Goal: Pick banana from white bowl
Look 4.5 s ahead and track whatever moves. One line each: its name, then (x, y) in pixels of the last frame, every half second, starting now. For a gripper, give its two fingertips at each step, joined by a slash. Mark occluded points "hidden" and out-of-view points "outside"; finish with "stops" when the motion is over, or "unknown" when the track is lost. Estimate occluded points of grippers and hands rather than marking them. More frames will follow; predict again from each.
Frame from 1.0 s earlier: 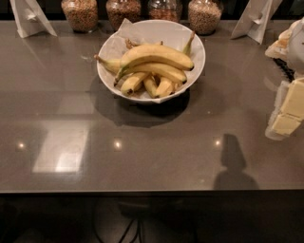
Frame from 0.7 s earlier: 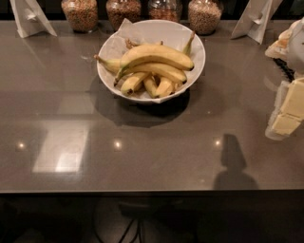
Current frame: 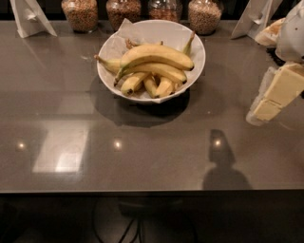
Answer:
robot gripper: (254, 122)/(257, 40) (225, 106)/(236, 27) (195, 91)/(207, 19) (172, 81)/(185, 15) (150, 72)/(162, 11) (148, 74)/(159, 22) (146, 76)/(156, 33) (149, 70)/(156, 39) (152, 63)/(156, 45) (151, 65)/(154, 47)

